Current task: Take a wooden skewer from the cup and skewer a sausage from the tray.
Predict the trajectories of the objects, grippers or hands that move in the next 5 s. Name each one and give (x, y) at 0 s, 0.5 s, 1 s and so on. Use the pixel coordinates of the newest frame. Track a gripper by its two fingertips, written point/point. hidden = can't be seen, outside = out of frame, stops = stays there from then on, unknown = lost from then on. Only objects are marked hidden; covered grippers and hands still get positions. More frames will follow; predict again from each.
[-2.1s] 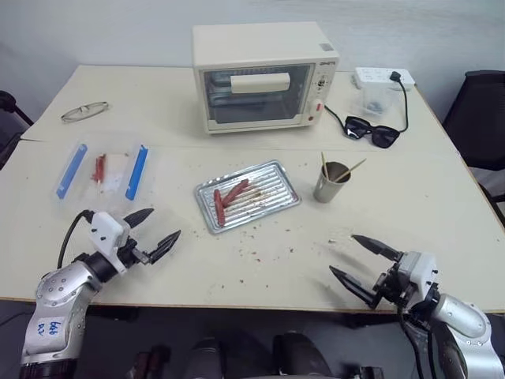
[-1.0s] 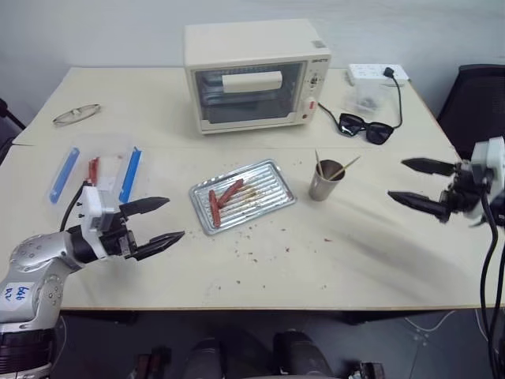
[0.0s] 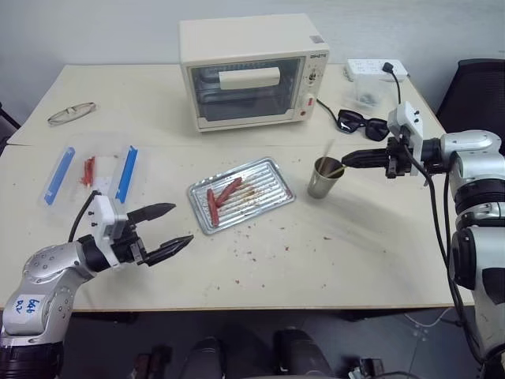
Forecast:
wooden skewer: (337, 171) (345, 153) (325, 152) (283, 168) (248, 182) (242, 183) (227, 187) (161, 202) (137, 207) (147, 206) (150, 207)
wooden skewer: (323, 163) (335, 168) hidden hidden hidden hidden hidden (341, 169) (336, 168) (331, 168) (324, 166)
left gripper: (177, 205)/(194, 235) (181, 202)/(198, 233) (197, 194)/(213, 224) (221, 183)/(234, 211) (241, 176)/(250, 198) (246, 183)/(249, 189) (230, 187)/(234, 192) (160, 206)/(164, 209) (135, 212)/(139, 216) (147, 210)/(151, 213) (150, 210)/(154, 213)
right gripper: (342, 163)/(342, 159) (358, 137)/(359, 133) (347, 130)/(348, 125) (309, 145)/(309, 140) (278, 158)/(278, 153) (274, 162)/(274, 158) (283, 176)/(283, 165) (321, 224)/(317, 186) (290, 221)/(293, 185) (224, 203)/(228, 171) (217, 211)/(223, 181)

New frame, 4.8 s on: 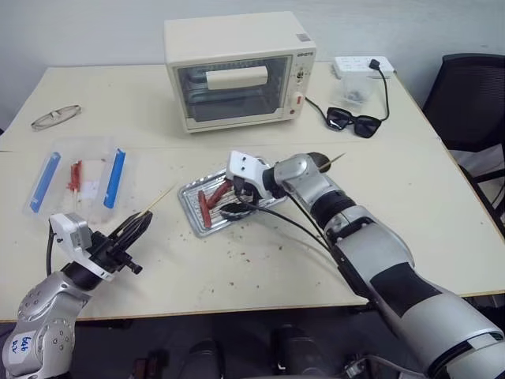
wooden skewer: (149, 208) (151, 205) (149, 205) (148, 206) (147, 206) (149, 204) (150, 204) (165, 208) (180, 211) (183, 208) (185, 206)
red sausage: (220, 193) (219, 195) (233, 201) (232, 202) (231, 202) (230, 201) (232, 201) (234, 191) (234, 183) stops
left gripper: (149, 211)/(153, 214) (151, 209)/(155, 212) (149, 208)/(152, 212) (147, 209)/(151, 213) (147, 209)/(150, 212) (148, 207)/(152, 210) (150, 207)/(154, 211) (162, 211)/(166, 215) (175, 212)/(179, 217) (178, 210)/(181, 215) (180, 208)/(183, 213)
right gripper: (219, 209)/(225, 180) (215, 212)/(221, 183) (238, 221)/(235, 192) (234, 219)/(233, 189) (238, 212)/(239, 187) (243, 206)/(244, 192) (246, 202)/(246, 192) (249, 192)/(251, 183) (252, 186)/(255, 175) stops

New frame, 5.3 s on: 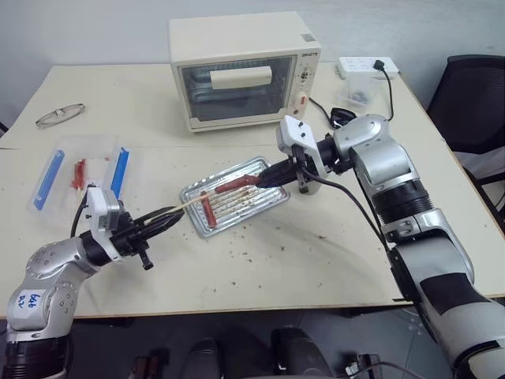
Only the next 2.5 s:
wooden skewer: (187, 205) (193, 202) (197, 200) (183, 195) (83, 170) (71, 174)
red sausage: (238, 184) (235, 185) (231, 185) (210, 178) (97, 143) (81, 153)
left gripper: (181, 207)/(185, 212) (189, 204)/(192, 208) (194, 201)/(197, 205) (182, 194)/(185, 199) (86, 170)/(91, 171) (60, 156)/(65, 157)
right gripper: (256, 186)/(258, 177) (256, 193)/(257, 180) (257, 199)/(255, 181) (262, 206)/(258, 177) (285, 207)/(293, 164) (297, 204)/(315, 162)

